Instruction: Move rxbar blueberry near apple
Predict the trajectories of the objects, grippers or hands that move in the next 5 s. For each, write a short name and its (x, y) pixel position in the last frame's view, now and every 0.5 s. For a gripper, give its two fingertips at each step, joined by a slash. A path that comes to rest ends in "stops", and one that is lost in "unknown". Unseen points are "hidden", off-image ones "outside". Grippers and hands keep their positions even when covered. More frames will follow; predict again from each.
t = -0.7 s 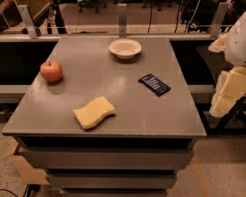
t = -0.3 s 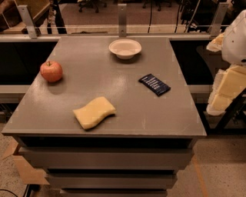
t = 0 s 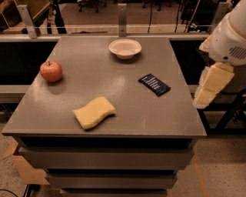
dark blue RXBAR snack bar: (155, 85) (155, 85) (155, 85) (155, 85) (155, 85) (155, 85) (155, 85) (155, 84) (155, 84) (156, 79) (155, 80)
robot gripper: (198, 106)/(201, 48) (173, 96)/(187, 48) (159, 92)/(177, 51) (150, 92)/(170, 55) (142, 92)/(163, 59) (135, 92)/(157, 65) (137, 89)/(154, 69) (141, 86)/(152, 73) (144, 83)/(151, 75) (145, 79)/(151, 72) (144, 80)/(150, 72)

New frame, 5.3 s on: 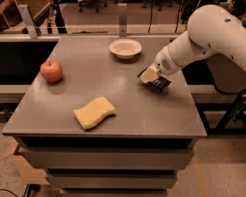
dark blue RXBAR snack bar: (154, 80) (132, 77) (110, 74) (96, 75) (83, 76) (79, 77) (78, 77) (78, 78) (77, 82) stops
robot gripper: (143, 80)/(150, 72) (122, 79)/(128, 71) (101, 78)/(106, 70) (87, 79)/(91, 71) (75, 81)/(80, 72) (71, 82)/(75, 73) (70, 82)/(74, 72) (70, 83)/(74, 74) (69, 87)/(74, 73) (72, 93)/(78, 66) (79, 91)/(85, 61)

